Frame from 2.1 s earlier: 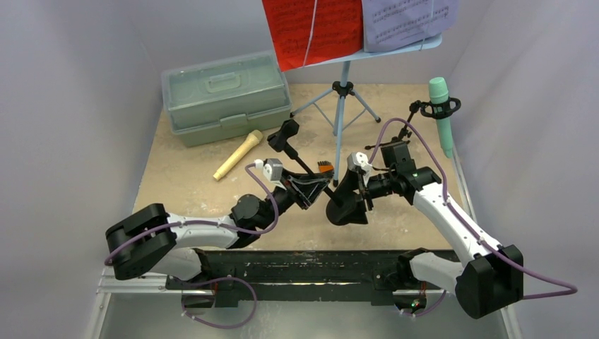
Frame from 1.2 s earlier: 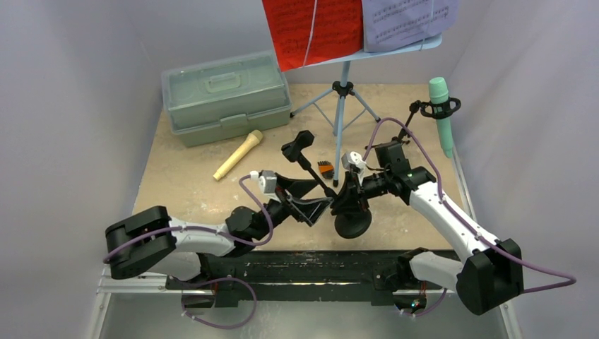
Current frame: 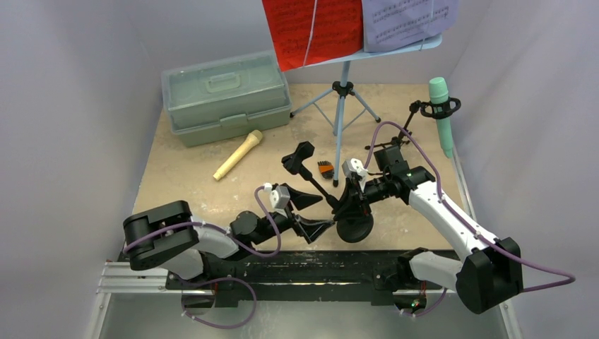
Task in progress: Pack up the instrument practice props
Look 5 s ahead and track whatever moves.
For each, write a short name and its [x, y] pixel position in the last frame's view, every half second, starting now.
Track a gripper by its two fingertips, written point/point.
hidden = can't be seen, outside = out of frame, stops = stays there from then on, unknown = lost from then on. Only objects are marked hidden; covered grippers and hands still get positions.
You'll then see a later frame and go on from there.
robot's left gripper: [323, 197]/[334, 221] [327, 195]/[338, 213] [335, 198]/[337, 200] [331, 191]/[335, 191] [316, 192]/[336, 191] [304, 200]/[321, 215] [305, 199]/[318, 217] [309, 201]/[321, 219] [310, 204]/[323, 221] stops
robot's right gripper: [333, 218]/[332, 213] [333, 218]/[332, 213] [332, 216]/[331, 212] [330, 209]/[330, 206] [330, 205]/[330, 201] [331, 211]/[331, 207] [333, 216]/[332, 211] stops

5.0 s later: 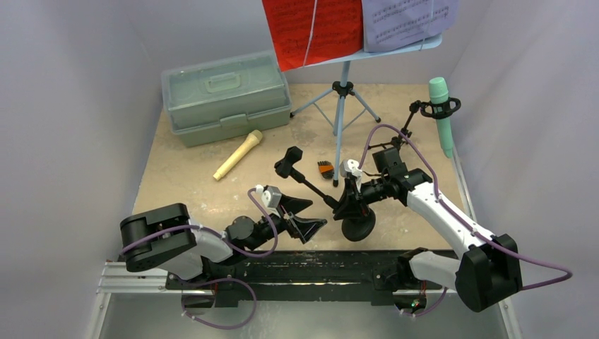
robot's left gripper: [313, 201]/[327, 220] [313, 201]/[327, 219] [314, 199]/[328, 217] [315, 198]/[329, 216] [317, 197]/[332, 215] [317, 196]/[332, 214] [317, 196]/[332, 213] [319, 194]/[333, 211] [320, 192]/[336, 208] [330, 194]/[337, 201] [329, 197]/[333, 198]

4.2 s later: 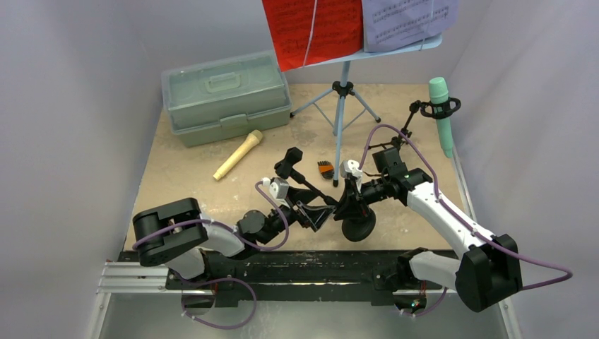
black round-base microphone stand: [327, 197] [325, 193] [324, 190] [324, 188] [325, 191] [326, 193] [326, 193] [326, 193] [326, 194] [329, 192] [335, 187]
robot's left gripper: [321, 191]/[336, 206] [334, 197]/[337, 199] [329, 188]/[333, 186] [317, 193]/[337, 186] [301, 211]/[324, 221] [298, 204]/[314, 215] [307, 206]/[319, 218] [319, 198]/[330, 210] [327, 199]/[334, 204] [329, 197]/[330, 197] [327, 190]/[328, 189]
robot's right gripper: [333, 217]/[333, 213] [334, 216]/[333, 212] [331, 204]/[331, 200] [331, 205]/[332, 201] [332, 209]/[332, 205] stops

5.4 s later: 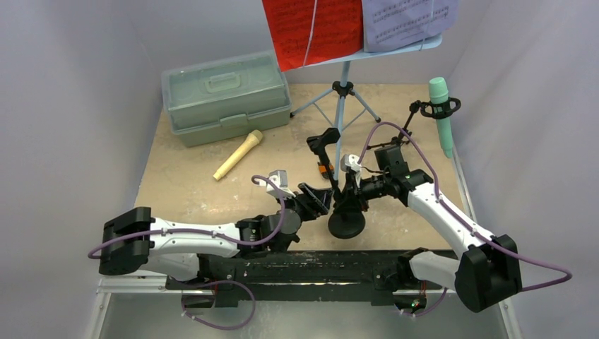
black round-base microphone stand: [336, 187] [335, 188] [335, 188] [335, 188] [335, 189] [339, 200] [342, 208] stops
robot's left gripper: [316, 192]/[332, 189] [305, 206]/[325, 216] [275, 193]/[296, 200] [269, 164]/[288, 165] [291, 129]/[302, 134] [323, 154]/[325, 155] [322, 174]/[324, 176] [295, 196]/[305, 208] [310, 210]/[319, 227] [319, 203]/[330, 222] [327, 198]/[338, 216]

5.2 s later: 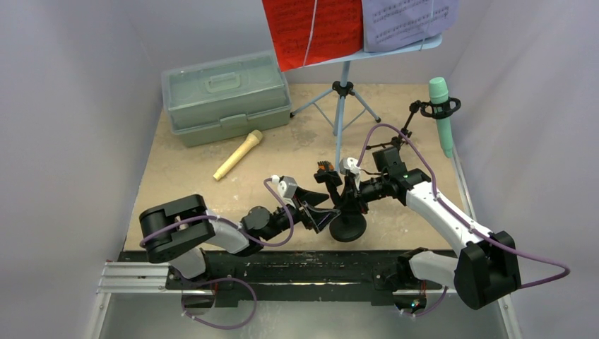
black round-base microphone stand: [342, 209] [342, 209] [342, 209] [342, 209] [341, 210] [329, 209] [311, 206] [298, 206] [279, 191] [270, 173] [272, 154]
robot's left gripper: [329, 196]/[340, 210] [329, 197]/[337, 205] [332, 195]/[340, 205] [337, 188]/[343, 195] [340, 188]/[343, 191] [327, 189]/[330, 193] [309, 186]/[312, 189] [299, 187]/[303, 190] [278, 171]/[283, 173] [266, 155]/[271, 157] [269, 137]/[274, 138]
robot's right gripper: [333, 214]/[333, 210] [333, 214]/[333, 210] [333, 214]/[333, 210] [333, 214]/[333, 210] [333, 216]/[333, 212] [334, 223]/[332, 201] stops

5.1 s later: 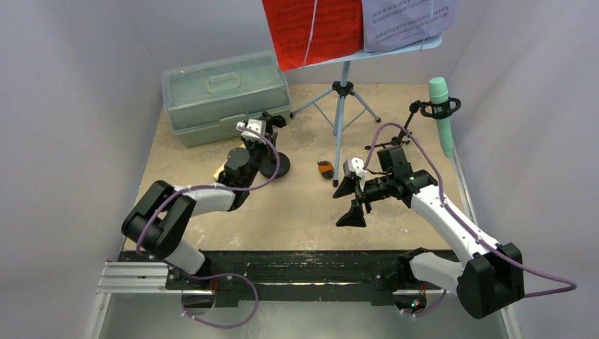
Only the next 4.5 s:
robot's left gripper: [270, 130]/[276, 131] [269, 120]/[283, 123] [258, 128]/[283, 132] [255, 148]/[280, 155] [248, 161]/[272, 171] stops
robot's right gripper: [336, 223]/[333, 197] [336, 223]/[333, 197] [338, 223]/[336, 196] [347, 217]/[348, 189] [352, 214]/[355, 186] [360, 210]/[365, 180] [366, 209]/[373, 177] [370, 207]/[379, 174] [375, 204]/[388, 171] [377, 197]/[394, 166]

